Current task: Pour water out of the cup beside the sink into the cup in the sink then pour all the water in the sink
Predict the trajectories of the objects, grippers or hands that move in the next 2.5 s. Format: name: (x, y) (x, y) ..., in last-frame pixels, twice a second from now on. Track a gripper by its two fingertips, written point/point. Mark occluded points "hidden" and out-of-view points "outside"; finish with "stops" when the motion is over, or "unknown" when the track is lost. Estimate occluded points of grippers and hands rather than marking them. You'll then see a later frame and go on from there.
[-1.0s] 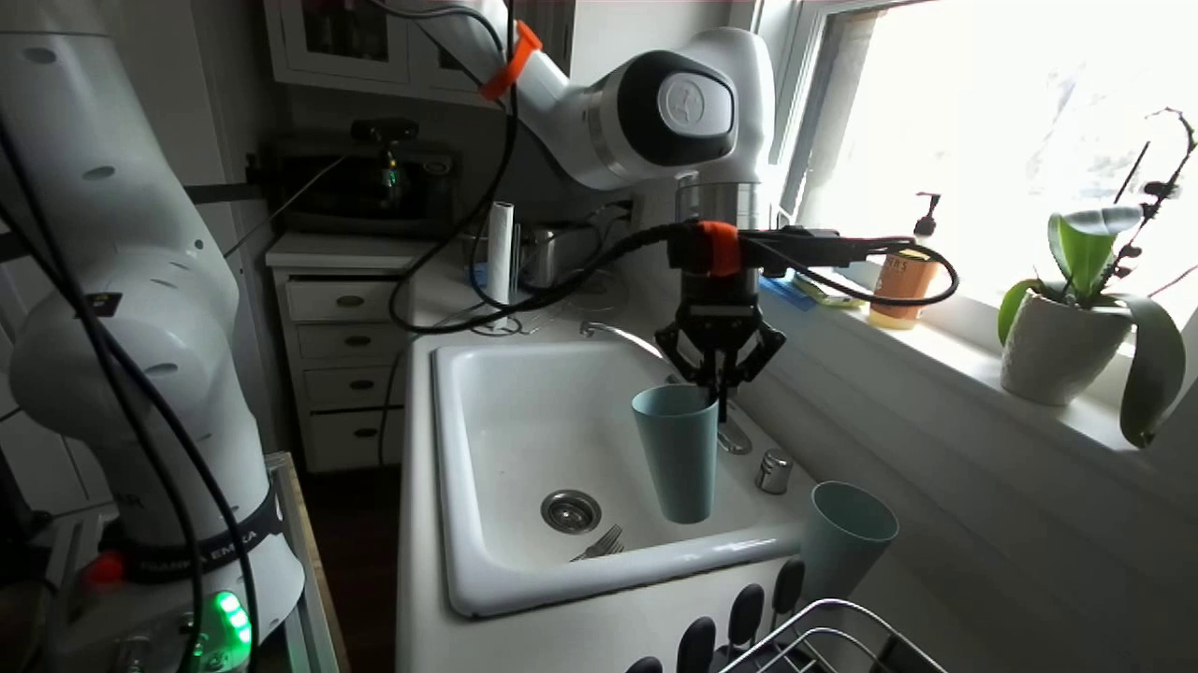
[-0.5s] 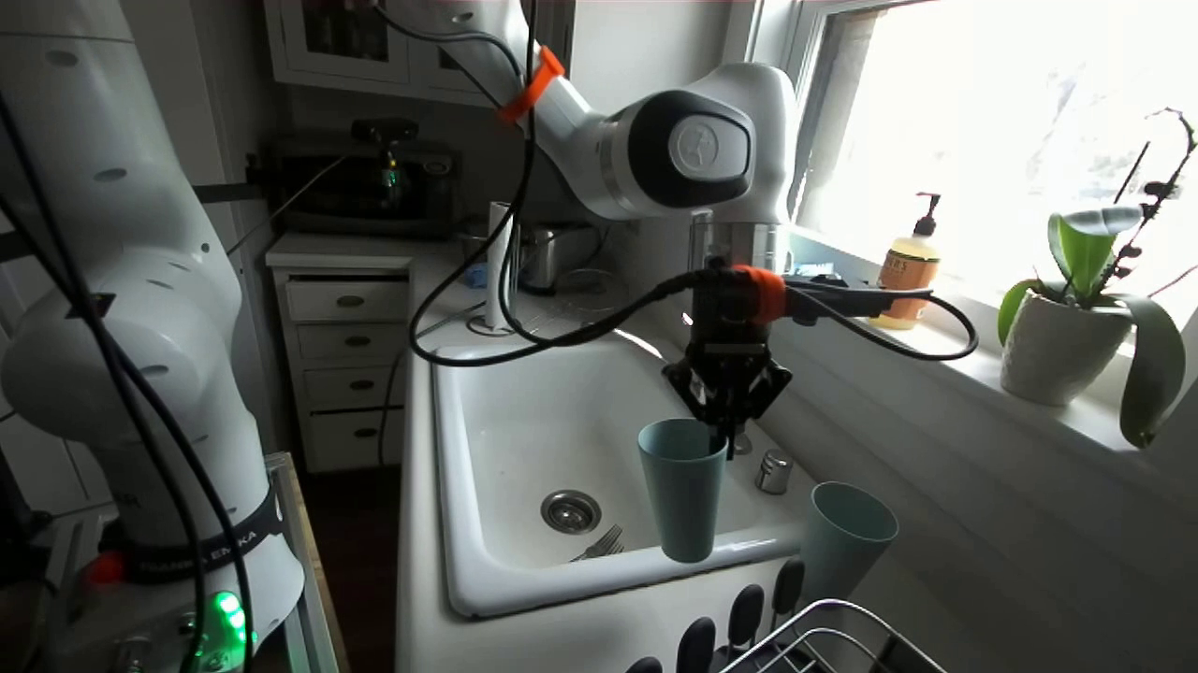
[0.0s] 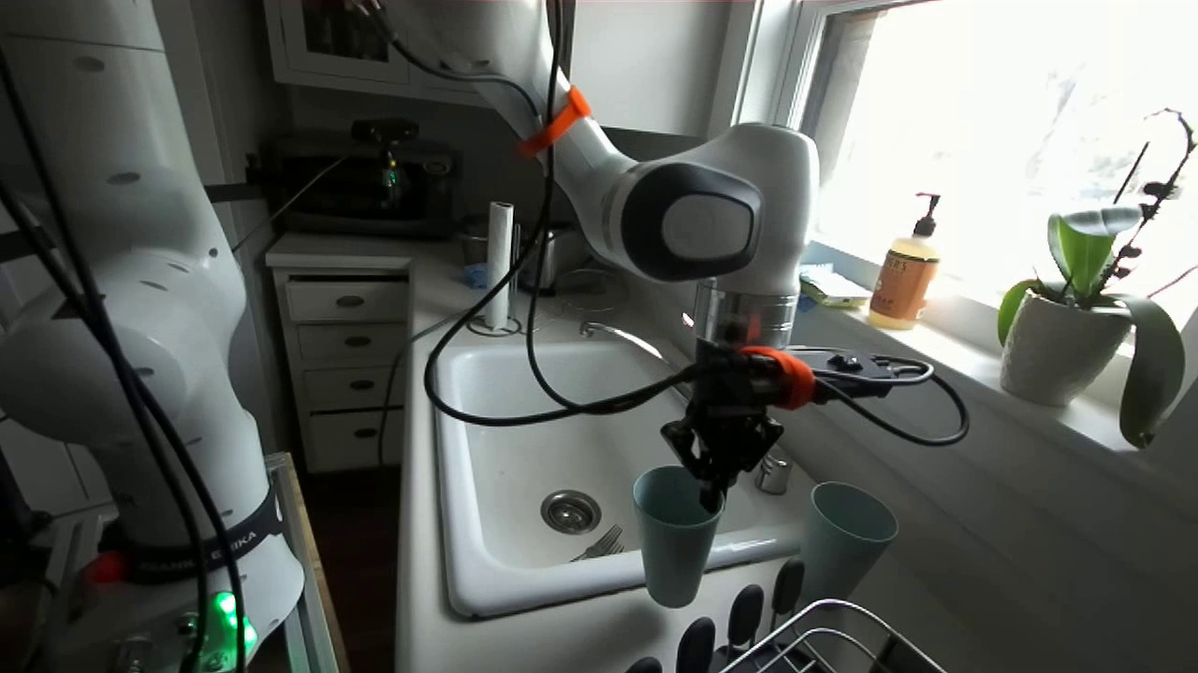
teal plastic cup: (676, 529) (678, 553) (680, 578) stops
gripper: (714, 506)/(711, 506) (707, 534)/(704, 535) (748, 548)/(716, 558) (802, 508)/(735, 529) (779, 416)/(709, 429) (748, 353)/(680, 365)

